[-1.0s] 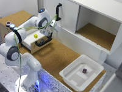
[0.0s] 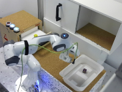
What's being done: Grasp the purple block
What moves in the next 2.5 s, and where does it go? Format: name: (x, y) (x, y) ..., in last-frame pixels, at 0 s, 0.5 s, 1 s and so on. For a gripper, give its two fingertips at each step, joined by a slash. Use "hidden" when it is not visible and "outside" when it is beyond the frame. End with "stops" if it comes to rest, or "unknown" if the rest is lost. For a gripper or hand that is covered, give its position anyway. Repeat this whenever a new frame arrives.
gripper: (75, 56)/(68, 53) (81, 64)/(74, 61) (85, 67)/(78, 65) (88, 70)/(81, 68) (89, 71)/(82, 68) (87, 70)/(83, 69)

